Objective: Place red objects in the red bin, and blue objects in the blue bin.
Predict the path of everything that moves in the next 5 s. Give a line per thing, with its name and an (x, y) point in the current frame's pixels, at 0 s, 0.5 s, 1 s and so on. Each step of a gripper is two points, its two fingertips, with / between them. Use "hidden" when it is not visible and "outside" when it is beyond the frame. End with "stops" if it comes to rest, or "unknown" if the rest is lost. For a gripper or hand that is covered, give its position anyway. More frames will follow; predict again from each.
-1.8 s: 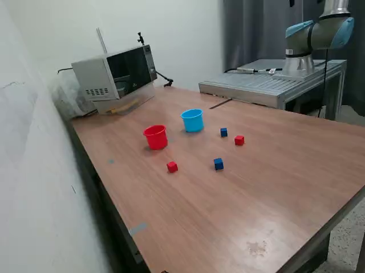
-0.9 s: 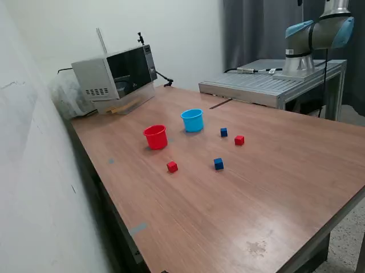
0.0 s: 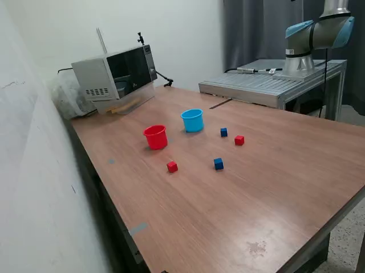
blue cube: (224, 133) (224, 133) (224, 133) (224, 133) (224, 133) (224, 133) (224, 133) (224, 131) (225, 127) (222, 111) (200, 96)
gripper: (294, 0)/outside (265, 17)/(289, 15) (240, 52)/(254, 55) (221, 91)/(228, 99) (221, 108)/(226, 117) (222, 116)/(227, 126) (223, 120)/(227, 130) (225, 127)/(227, 131) (228, 130)/(228, 130) (226, 110)/(226, 110) (204, 92)/(204, 92)

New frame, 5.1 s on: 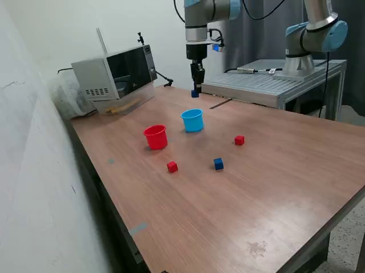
blue cube: (195, 94) (185, 100) hidden hidden hidden hidden hidden hidden hidden hidden hidden
gripper: (199, 92)/(199, 92) (188, 98)/(188, 98) (189, 97)/(190, 101) (197, 80)/(204, 84) (234, 49)/(251, 49) (245, 40)/(265, 37) (229, 92)/(243, 99) (224, 132)/(235, 145) (220, 145)/(230, 160) (211, 149)/(219, 164) (214, 158)/(217, 164)

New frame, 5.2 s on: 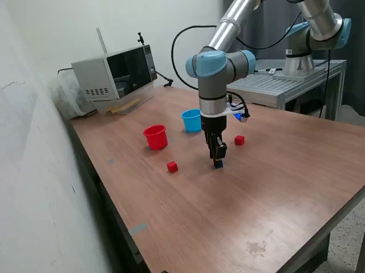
blue cube: (218, 164) (208, 145) (198, 126) (188, 111) (188, 105) (192, 104) hidden hidden hidden hidden hidden
gripper: (217, 162)/(217, 162) (215, 152)/(215, 152) (205, 122)/(205, 122) (186, 110)/(186, 110) (186, 104)/(186, 104) (191, 103)/(191, 103) (192, 91)/(195, 99) (211, 74)/(222, 80) (224, 71)/(245, 74) (234, 88)/(259, 89) (235, 113)/(258, 115)

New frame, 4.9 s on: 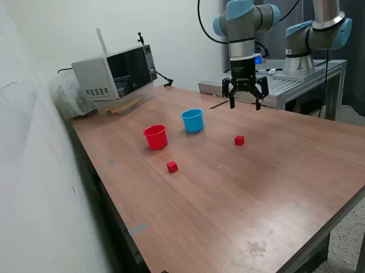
red cube: (240, 140) (240, 140) (240, 140) (240, 140) (239, 140) (238, 140) (232, 129) (224, 110) (191, 97) (160, 105) (156, 113)
gripper: (235, 109)/(258, 110) (236, 127)/(259, 130) (235, 135)/(258, 138) (233, 138)/(256, 141) (232, 138)/(254, 142) (241, 145)/(241, 145) (231, 140)/(231, 140) (224, 114)/(224, 114) (185, 99)/(185, 99) (154, 108)/(154, 108) (152, 115)/(152, 115)

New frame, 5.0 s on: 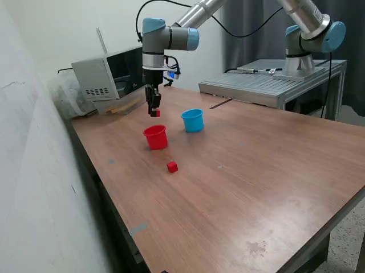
red cube: (172, 167) (172, 167) (172, 167) (172, 167) (172, 167) (172, 167) (172, 167) (172, 167) (172, 167) (171, 165) (168, 159)
gripper: (152, 115)/(152, 115) (152, 113)/(155, 117) (160, 96)/(168, 102) (188, 74)/(204, 77) (199, 70)/(219, 71) (182, 99)/(201, 102) (171, 134)/(187, 141) (165, 147)/(180, 156) (164, 157)/(176, 166) (167, 164)/(172, 168) (170, 168)/(170, 168)

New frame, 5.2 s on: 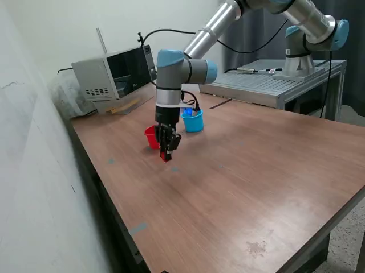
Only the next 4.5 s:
red cube: (166, 156) (155, 125) (147, 117) (148, 118) (153, 120) hidden hidden hidden hidden hidden
gripper: (166, 160)/(166, 160) (157, 125)/(157, 125) (143, 117)/(143, 117) (147, 120)/(147, 120) (152, 122)/(152, 122) (152, 116)/(158, 123) (173, 86)/(183, 89) (220, 33)/(236, 32) (260, 9)/(282, 5) (278, 7)/(302, 3)

